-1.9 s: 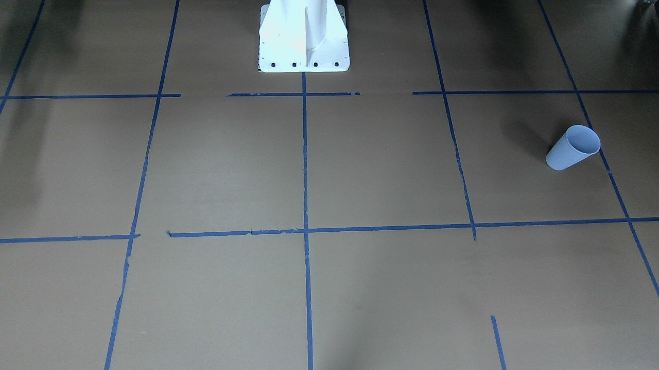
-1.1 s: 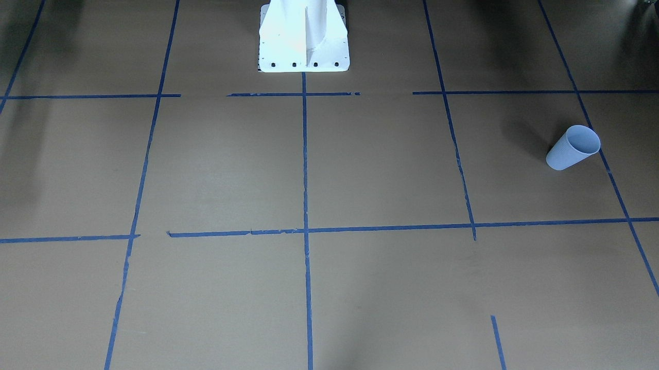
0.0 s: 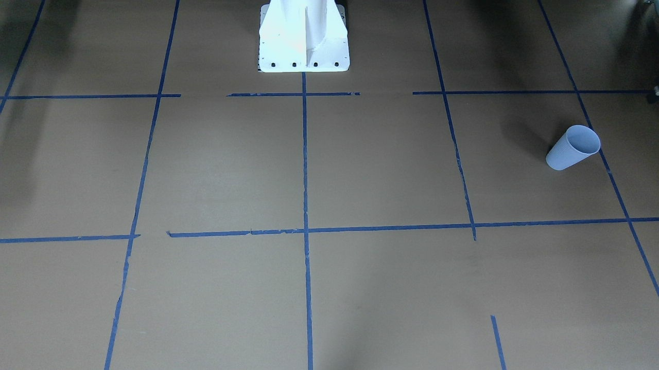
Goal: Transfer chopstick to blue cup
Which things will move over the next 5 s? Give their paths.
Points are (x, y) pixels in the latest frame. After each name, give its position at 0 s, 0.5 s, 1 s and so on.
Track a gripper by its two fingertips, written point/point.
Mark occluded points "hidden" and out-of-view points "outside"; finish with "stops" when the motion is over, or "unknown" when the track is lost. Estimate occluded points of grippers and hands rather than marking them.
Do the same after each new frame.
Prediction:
blue cup: (573, 147) (573, 147) (570, 146) (567, 146) (552, 145) (449, 142) (345, 139) (320, 143) (307, 147) stops
robot's left gripper: outside/(631, 108) (633, 133)/(600, 132) (610, 143)/(579, 141) (593, 145)/(572, 143) (572, 147)/(571, 147) (477, 141)/(476, 141) (352, 136)/(350, 136) (325, 141)/(323, 142) (320, 143)/(319, 144) (320, 143)/(315, 144) (330, 136)/(303, 141)

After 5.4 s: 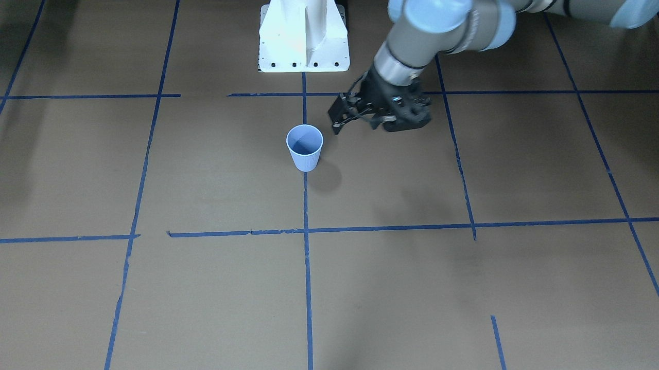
robot's left gripper: (373, 126)/(338, 130) (394, 123)/(361, 128) (397, 123)/(364, 128) (397, 123)/(364, 128) (397, 123)/(363, 128) (396, 122)/(363, 128) (396, 122)/(363, 128) (399, 123)/(366, 128) (400, 124)/(367, 129) (400, 125)/(368, 131) (403, 127)/(371, 134)
robot's right gripper: outside outside outside outside outside outside outside outside (161, 83)/(158, 82) (273, 86)/(271, 85) (301, 79)/(298, 78)

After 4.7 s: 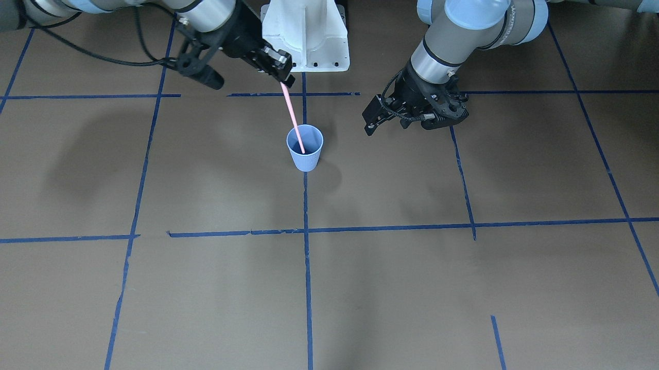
pink chopstick: (292, 116) (299, 112) (303, 114) (305, 124) stops
robot's left gripper: (401, 126)/(369, 132) (404, 128)/(371, 134) (404, 128)/(371, 134) (408, 128)/(376, 134) (469, 122)/(435, 125) (583, 120)/(544, 117) (652, 123)/(615, 113) outside/(646, 126) outside/(647, 122) outside outside
robot's right gripper: (291, 83)/(288, 82) (303, 78)/(300, 77) (305, 97)/(301, 95) (296, 113)/(274, 101) (179, 135)/(151, 122) (45, 145)/(8, 138) outside outside outside stops

